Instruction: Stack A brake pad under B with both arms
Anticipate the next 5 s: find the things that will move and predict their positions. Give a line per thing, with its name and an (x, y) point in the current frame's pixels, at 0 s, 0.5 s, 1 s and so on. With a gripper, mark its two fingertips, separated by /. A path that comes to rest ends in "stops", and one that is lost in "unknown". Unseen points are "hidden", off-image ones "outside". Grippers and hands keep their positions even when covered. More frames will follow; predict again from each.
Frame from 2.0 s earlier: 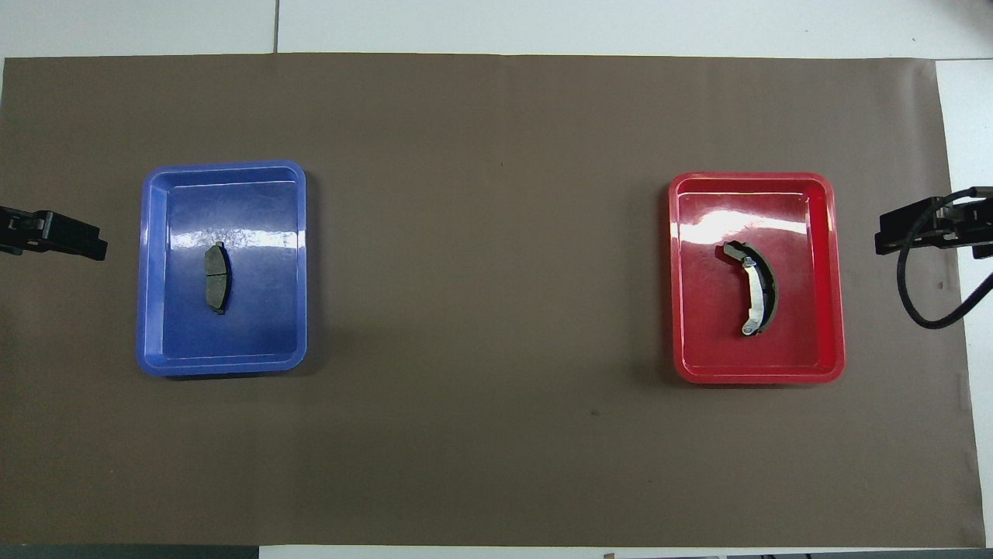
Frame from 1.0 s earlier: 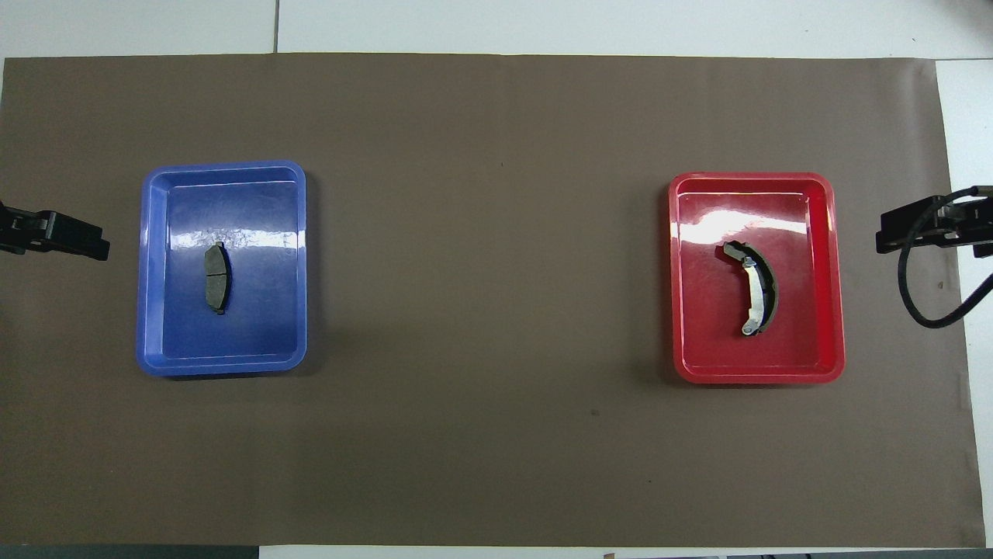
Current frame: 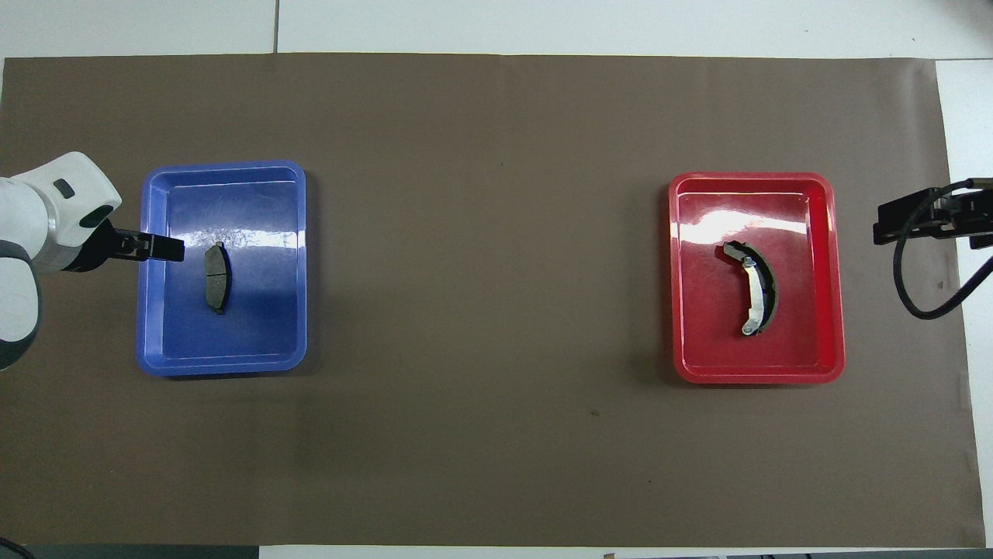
small dark grey brake pad: (217, 278) (217, 278) (217, 278) (214, 282) (230, 250) (348, 255) (451, 266) (467, 270) stops
curved silver and black brake shoe: (754, 287) (754, 287) (754, 287) (754, 287) (754, 287) (754, 287) (761, 278) (758, 271) (691, 262) (599, 267) hidden
robot's left gripper: (171, 248)/(107, 244) (218, 255)/(162, 250) (225, 276)/(195, 273) (219, 280)/(198, 278) (236, 246)/(212, 244) (355, 247)/(332, 247) (457, 263)/(436, 263) (476, 269)/(440, 269) (366, 244)/(306, 244) (191, 230)/(121, 230) (114, 245)/(35, 244)
robot's right gripper: (974, 237)/(883, 233) (941, 228)/(856, 227) (825, 246)/(761, 252) (788, 271)/(733, 281) (787, 281)/(735, 288) (770, 282)/(744, 285) (778, 273)/(753, 276) (776, 265)/(750, 268) (710, 255)/(682, 256) (578, 264)/(551, 263) (515, 266)/(489, 264)

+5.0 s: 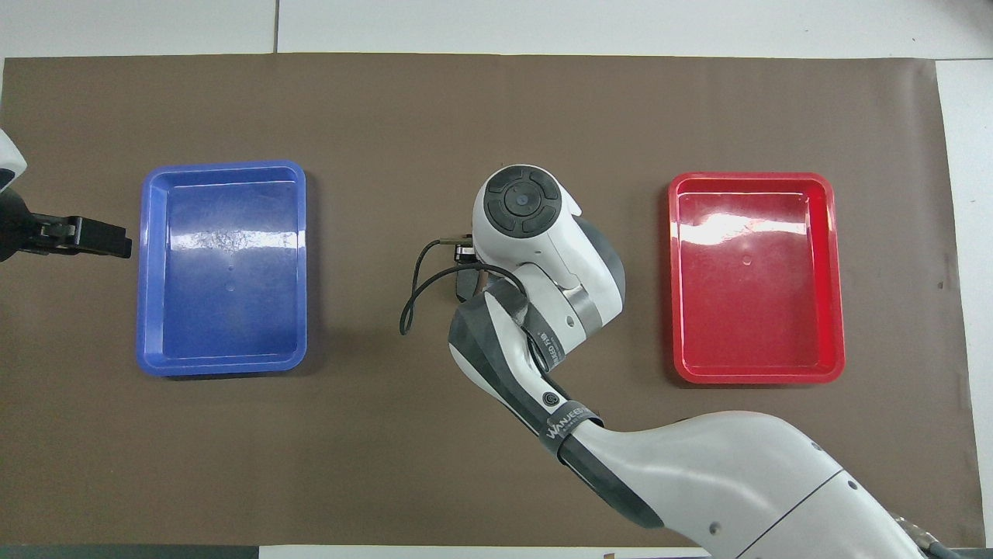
robot's left gripper: (116, 244)/(38, 243) (87, 256)/(5, 256) stops
robot's right gripper: (516, 266)/(491, 264) (499, 269)/(474, 267) (492, 272)/(468, 270) (495, 268)/(471, 267) (497, 269)/(468, 267) (528, 249)/(472, 243) (693, 183)/(627, 168) (846, 186)/(766, 170) (956, 243)/(865, 229) outside/(902, 239) (986, 254)/(895, 243)

